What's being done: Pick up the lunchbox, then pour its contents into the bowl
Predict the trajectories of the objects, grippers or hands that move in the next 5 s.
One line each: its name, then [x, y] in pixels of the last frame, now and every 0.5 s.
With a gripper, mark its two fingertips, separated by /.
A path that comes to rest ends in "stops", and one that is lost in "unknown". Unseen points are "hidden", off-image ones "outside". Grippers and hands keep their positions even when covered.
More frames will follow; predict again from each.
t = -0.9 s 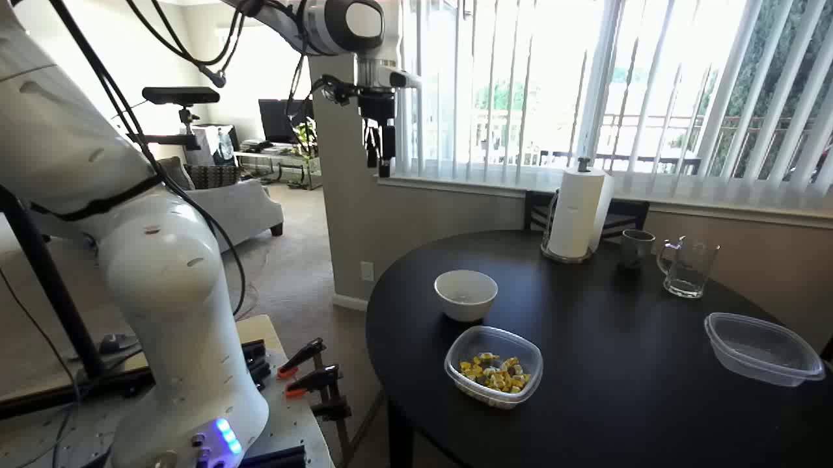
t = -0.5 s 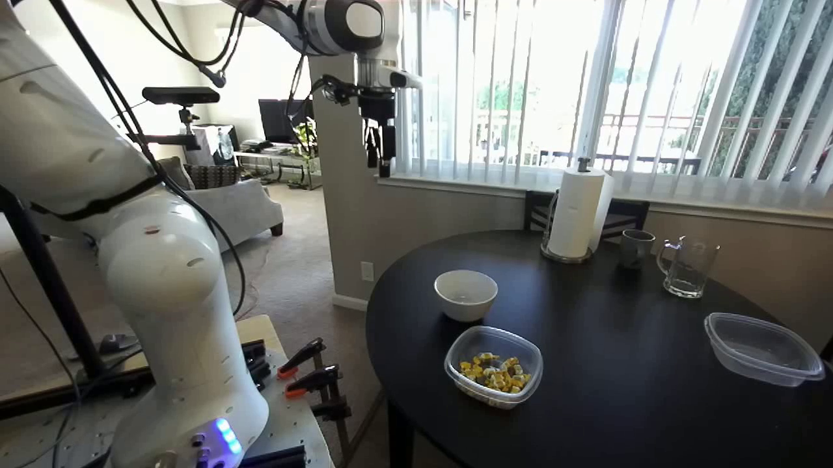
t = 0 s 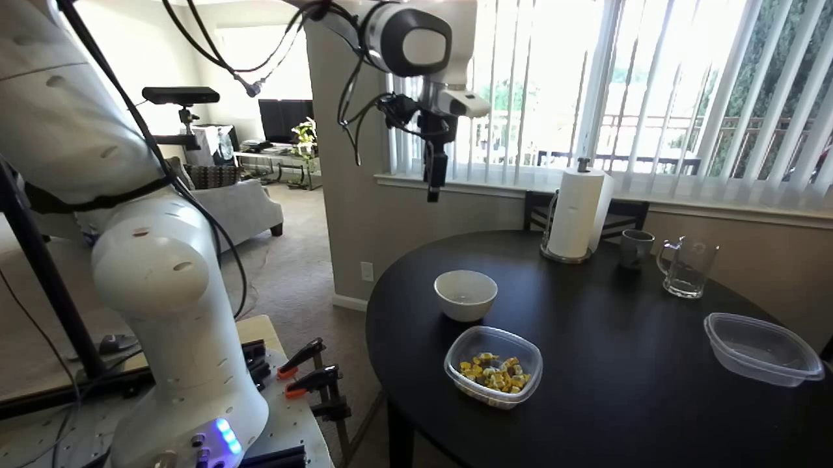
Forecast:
clear plastic lunchbox: [493, 367] [493, 367] [493, 367] [493, 367] [493, 367] [493, 367] [493, 366] [478, 359] [475, 339] [477, 307] [479, 275]
pile of yellow wrapped candies: [495, 373] [495, 373] [495, 373] [495, 373] [495, 373] [495, 373] [495, 373] [477, 367] [470, 346] [473, 317] [476, 288]
gripper: [433, 203]/[429, 185] [453, 270]/[462, 249] [462, 290]/[483, 268] [472, 308]/[499, 287] [473, 315]/[499, 299] [477, 335]/[501, 321] [486, 340]/[504, 330] [492, 339]/[498, 336] [495, 321]/[497, 320] [510, 286]/[512, 284] [498, 249]/[500, 248]

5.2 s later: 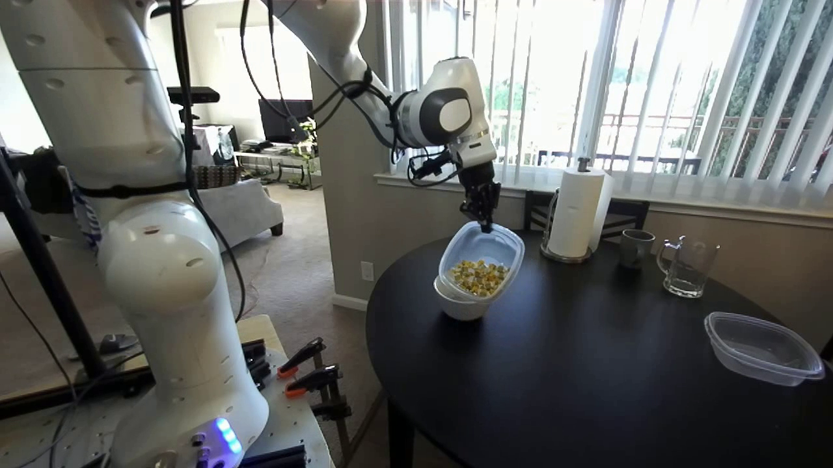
clear plastic lunchbox: [480, 263] [465, 231] [464, 222] [457, 227] [467, 236] [479, 239] [489, 238] [496, 236] [500, 240] [503, 245] [500, 250]
pile of yellow wrapped candies: [478, 277] [461, 245] [460, 234] [454, 239] [464, 248] [476, 252] [487, 250] [493, 247] [497, 253] [498, 264] [489, 286]
gripper: [488, 233]/[490, 232] [470, 201]/[471, 200] [469, 193]/[471, 191] [464, 198]/[466, 196] [476, 206]/[478, 204] [488, 212]/[490, 210] [498, 210]/[500, 208] [503, 205]/[505, 203] [508, 210]/[510, 208] [507, 216]/[509, 214] [499, 222]/[500, 220]

